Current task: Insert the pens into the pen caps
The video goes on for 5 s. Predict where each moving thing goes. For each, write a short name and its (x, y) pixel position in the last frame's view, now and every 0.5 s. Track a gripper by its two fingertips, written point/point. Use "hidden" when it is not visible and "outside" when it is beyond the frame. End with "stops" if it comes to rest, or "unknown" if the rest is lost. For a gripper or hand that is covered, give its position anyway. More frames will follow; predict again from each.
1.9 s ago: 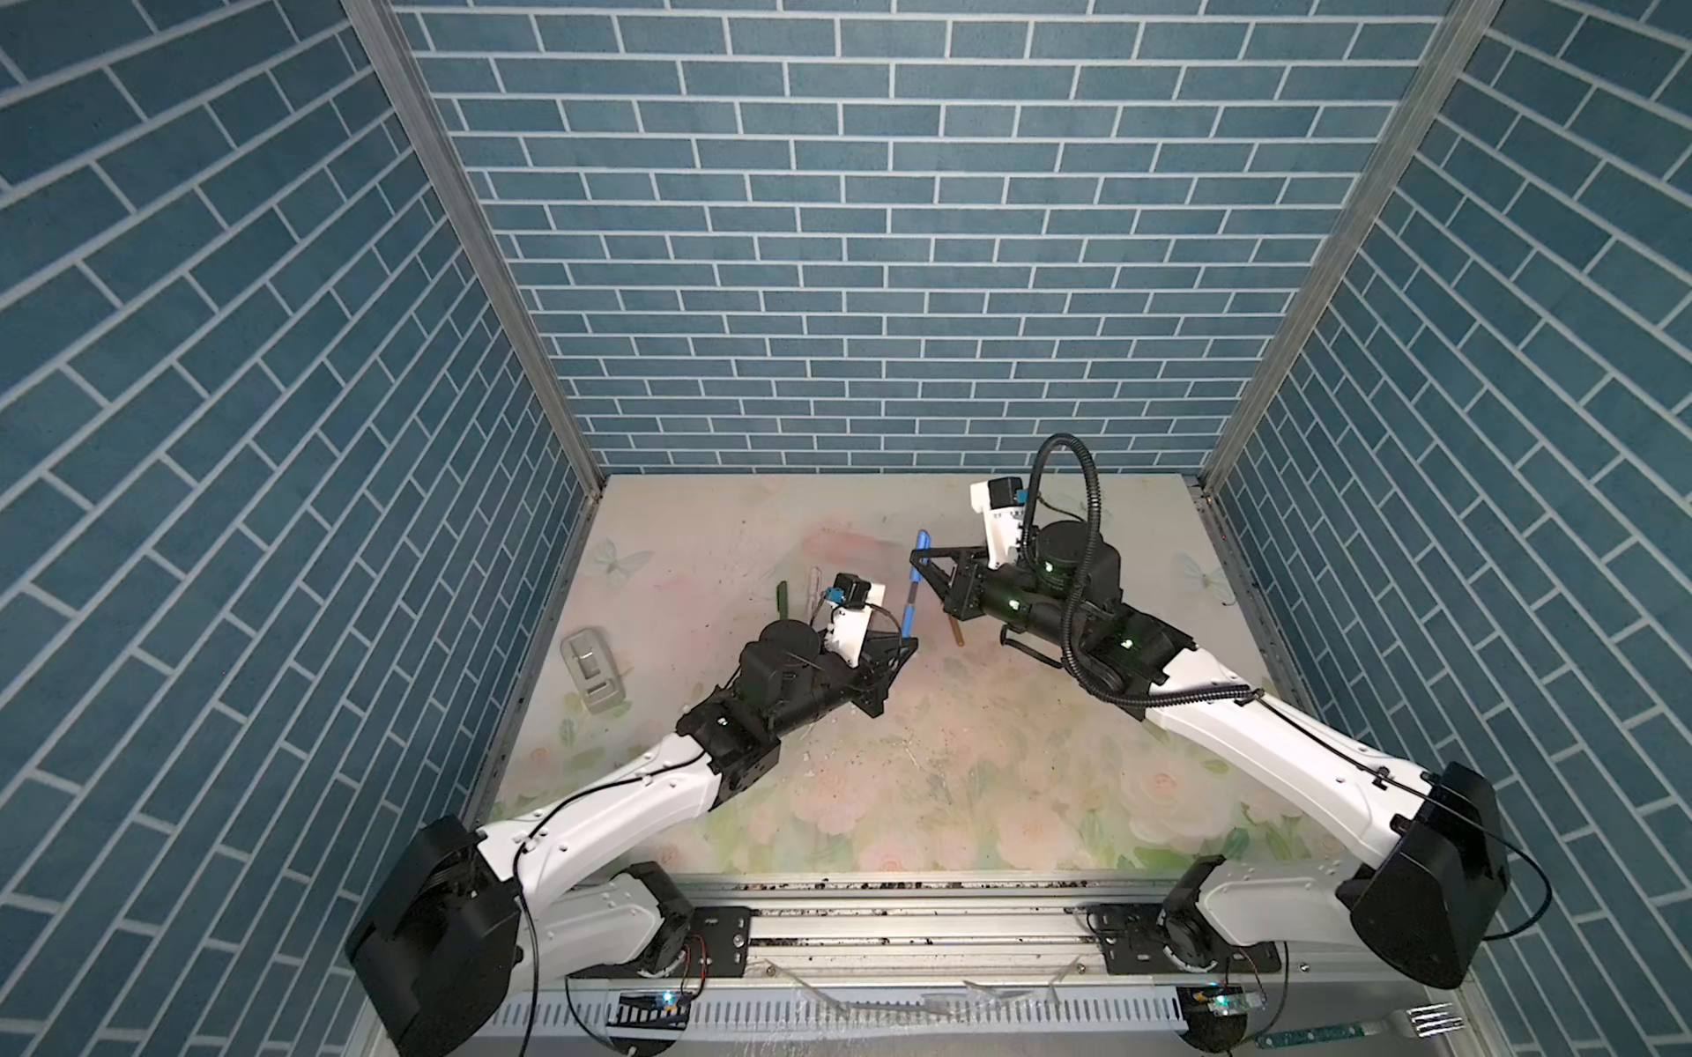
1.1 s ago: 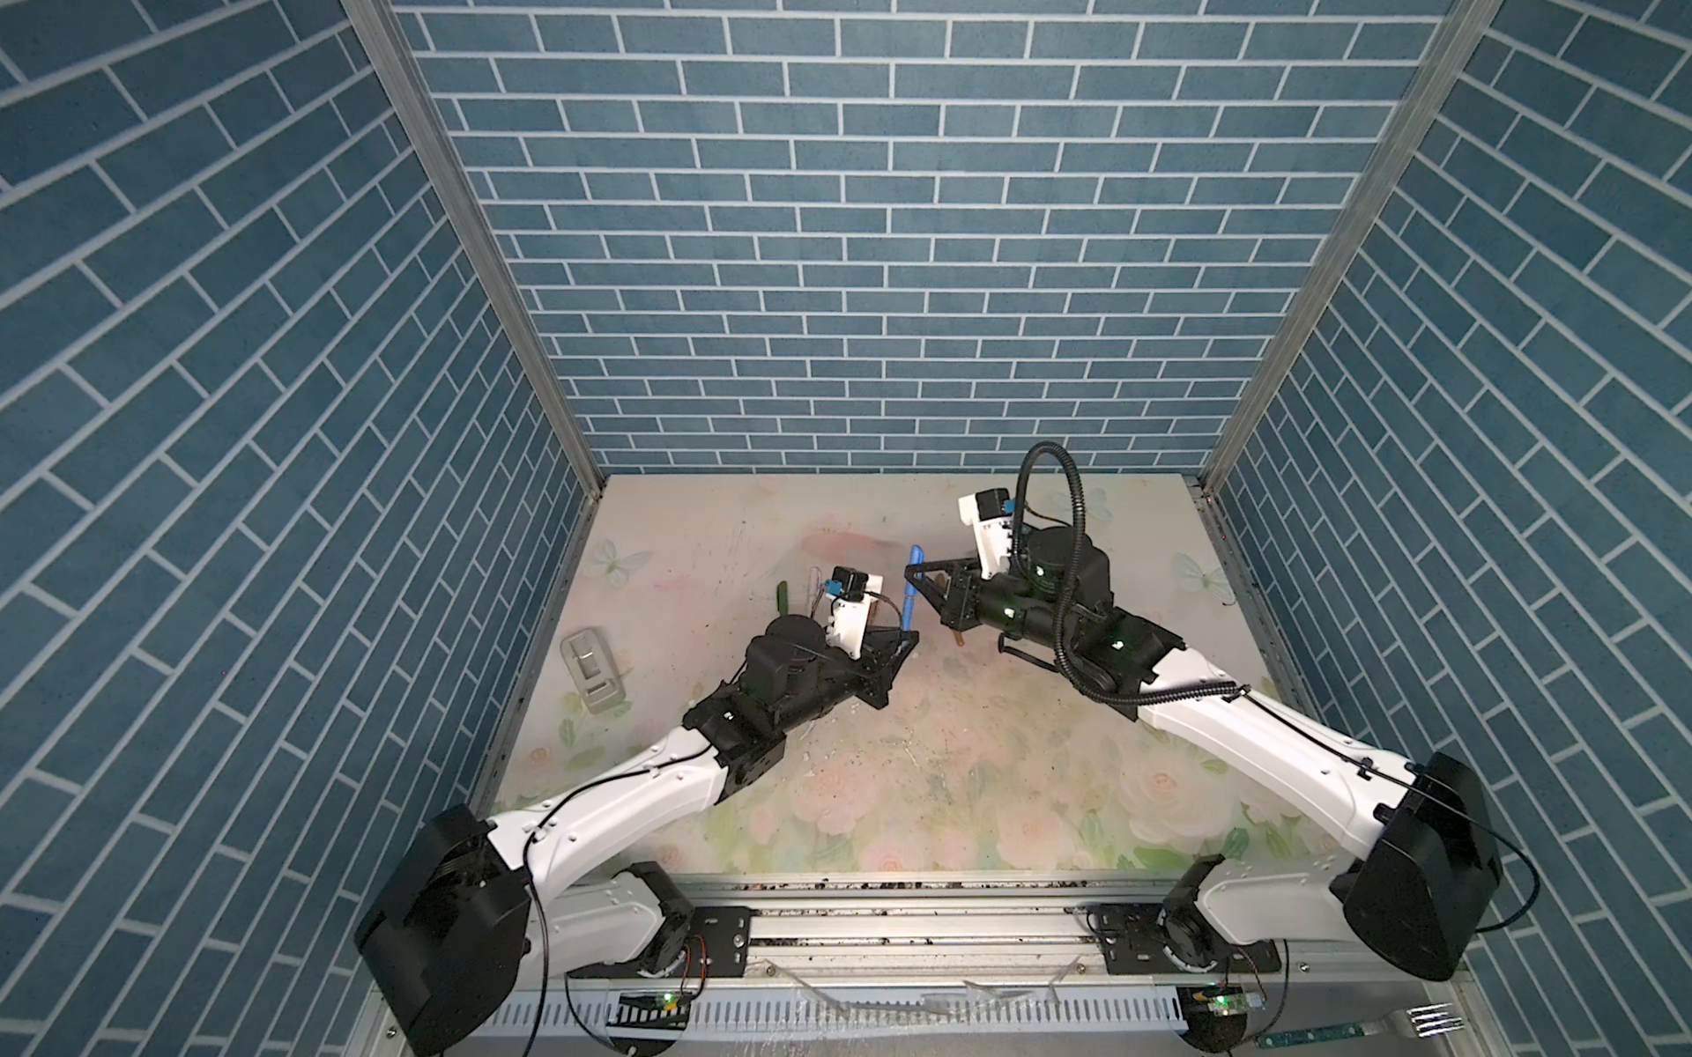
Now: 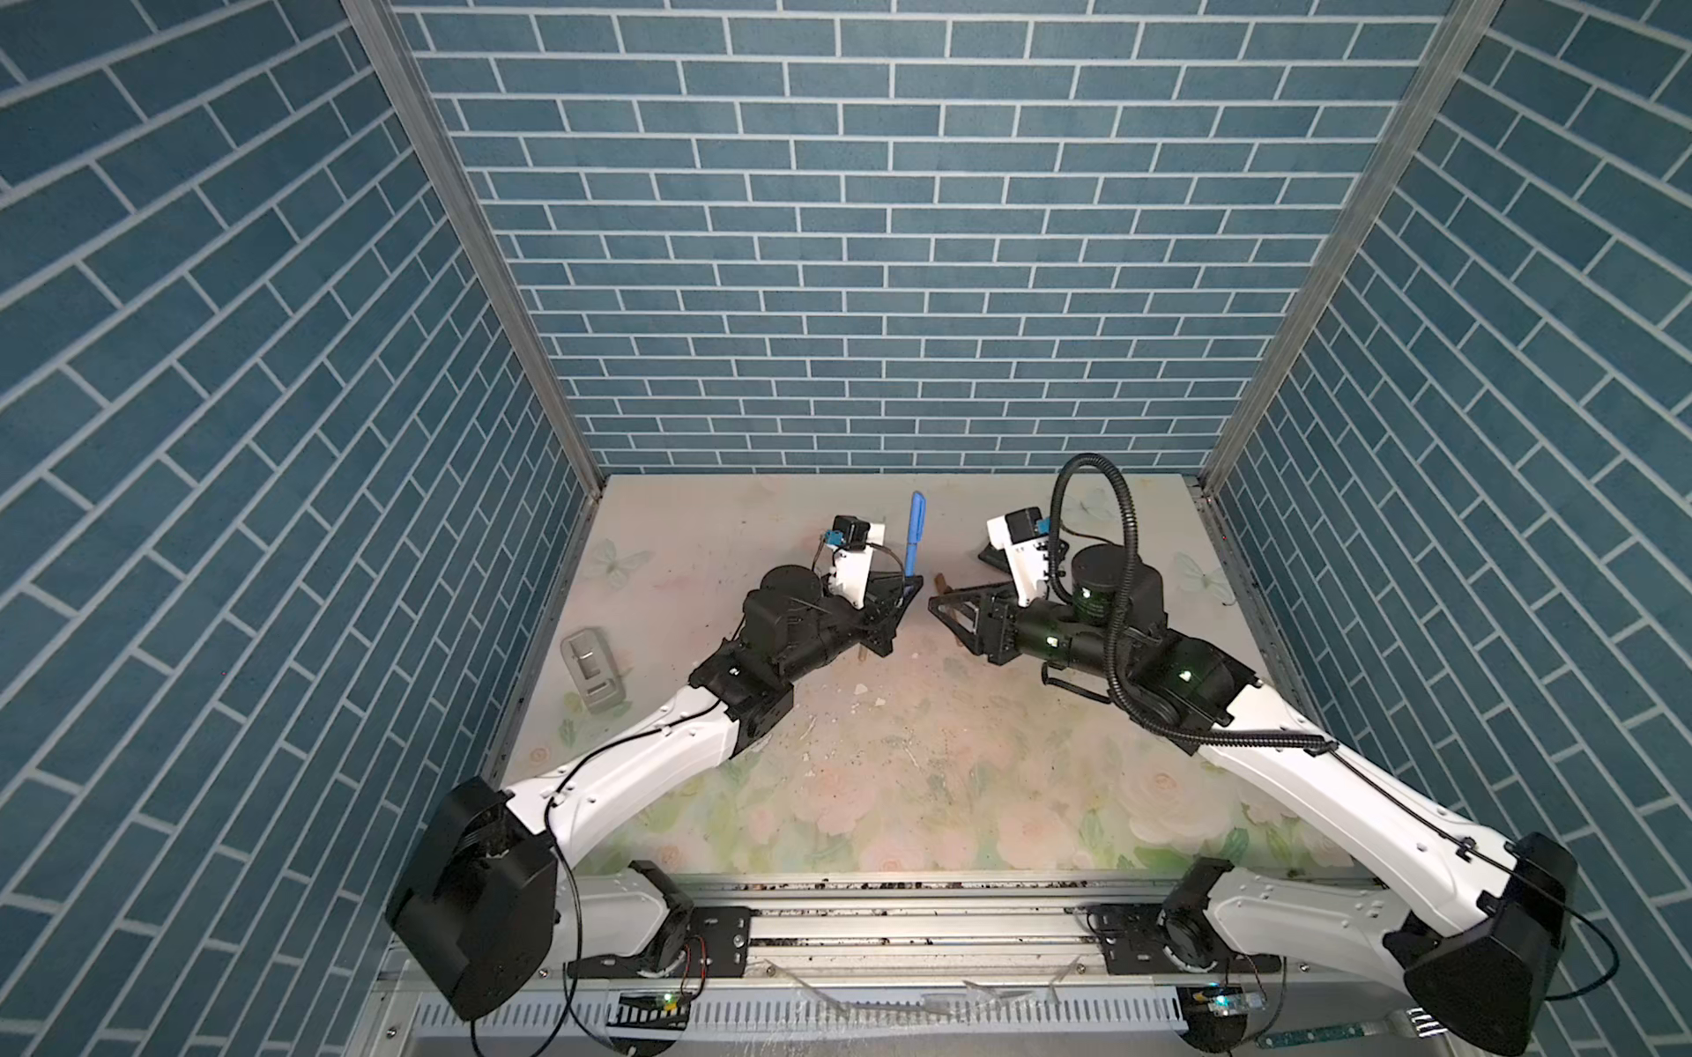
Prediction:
blue pen: (912, 542) (909, 542) (908, 544) (905, 546) (901, 547) (909, 550) (912, 547) (903, 526) (888, 516) (883, 515) (891, 587)
blue pen cap: (917, 510) (915, 513) (911, 515) (909, 517) (907, 518) (915, 521) (920, 518) (907, 497) (889, 487) (883, 486) (894, 568)
robot's left gripper: (915, 577)/(921, 580) (911, 578)/(917, 581) (910, 580)/(915, 583) (910, 580)/(915, 583) (904, 580)/(909, 583) (908, 579)/(914, 581) (910, 577)/(915, 580) (913, 575)/(917, 577) (889, 553)/(894, 555) (894, 552)/(898, 554) (894, 625)/(899, 624)
robot's right gripper: (930, 603)/(947, 597) (941, 507)/(959, 504) (911, 501)/(929, 498) (907, 507)/(912, 506) (900, 511)/(905, 510) (909, 517)/(914, 516) (913, 520)/(917, 519) (913, 512)/(918, 512) (905, 512)/(923, 510) (1037, 540)/(1059, 546) (1046, 588)/(1066, 597)

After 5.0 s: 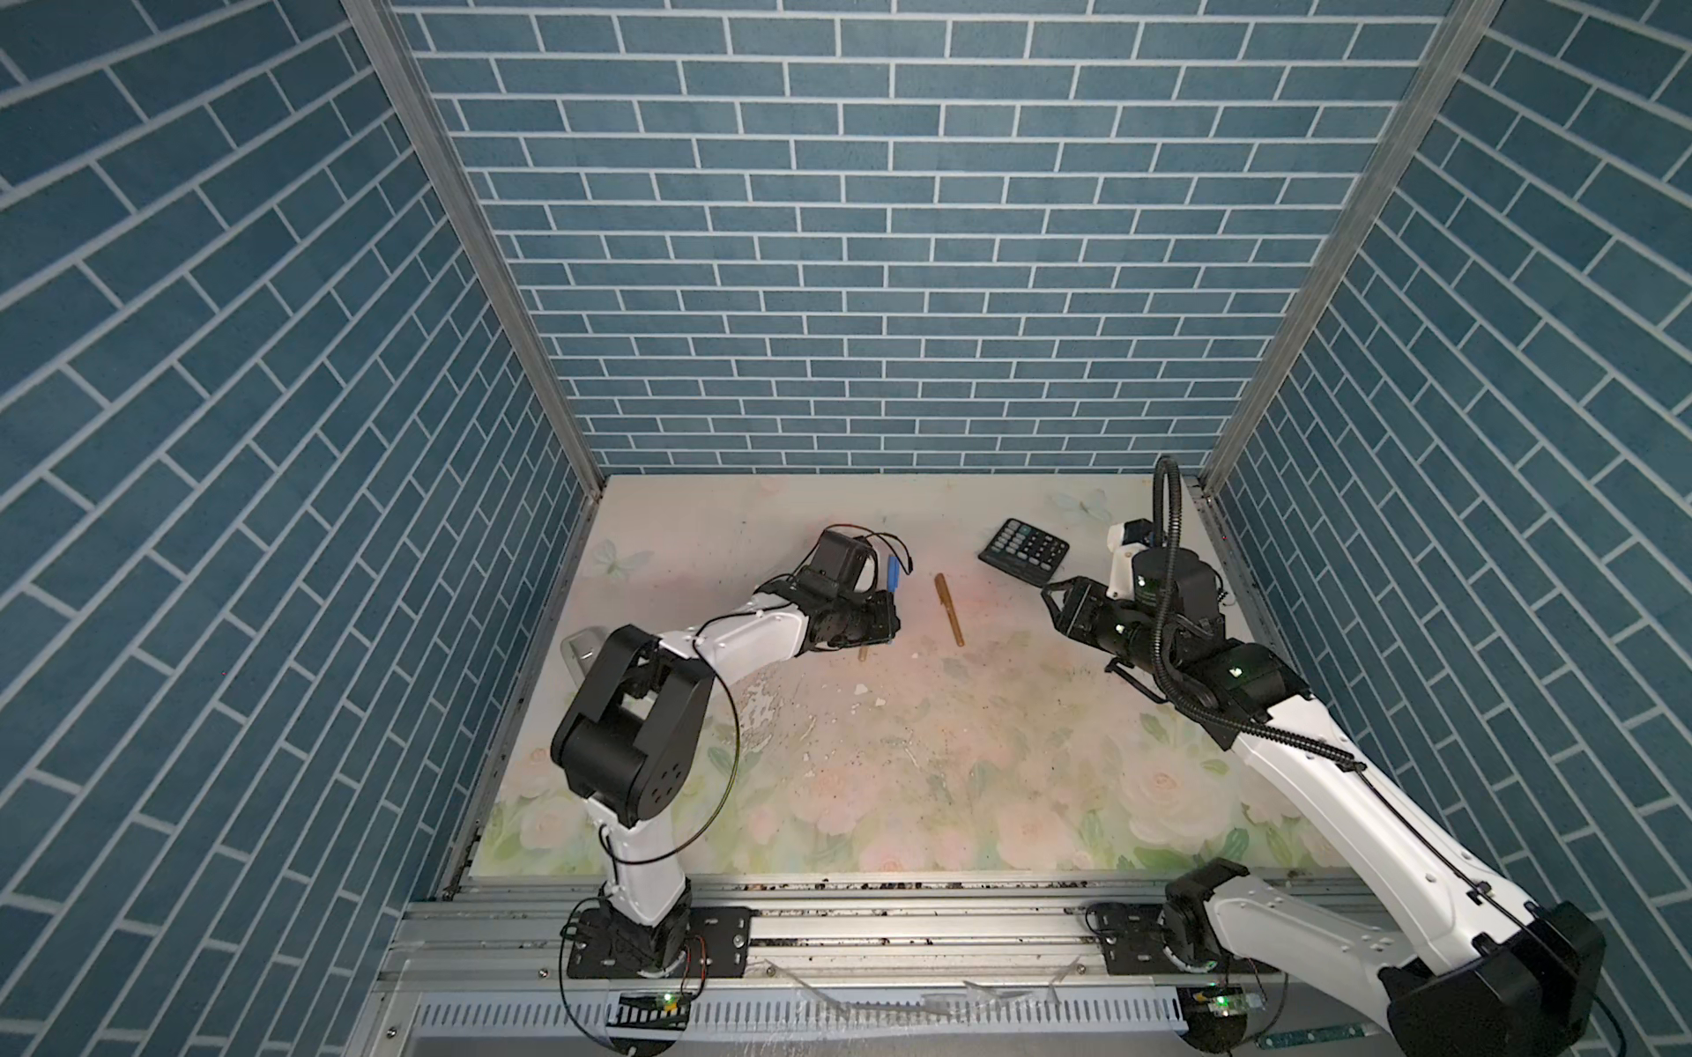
blue pen: (891, 587) (899, 605) (903, 622) (920, 626) stops
blue pen cap: (894, 568) (901, 581) hidden (917, 597) stops
robot's left gripper: (894, 625)/(899, 624) (897, 634)/(902, 634) (895, 633)/(909, 631) (894, 603)/(920, 602) (760, 572)/(832, 586) (666, 615)/(736, 616) (649, 645)/(715, 641) (660, 618)/(724, 617) stops
robot's right gripper: (1046, 588)/(1066, 597) (1048, 599)/(1068, 608) (1051, 598)/(1070, 608) (1050, 598)/(1076, 608) (1070, 577)/(1136, 585) (1126, 589)/(1200, 597) (1140, 620)/(1211, 626) (1120, 658)/(1184, 665) (1140, 616)/(1206, 629) stops

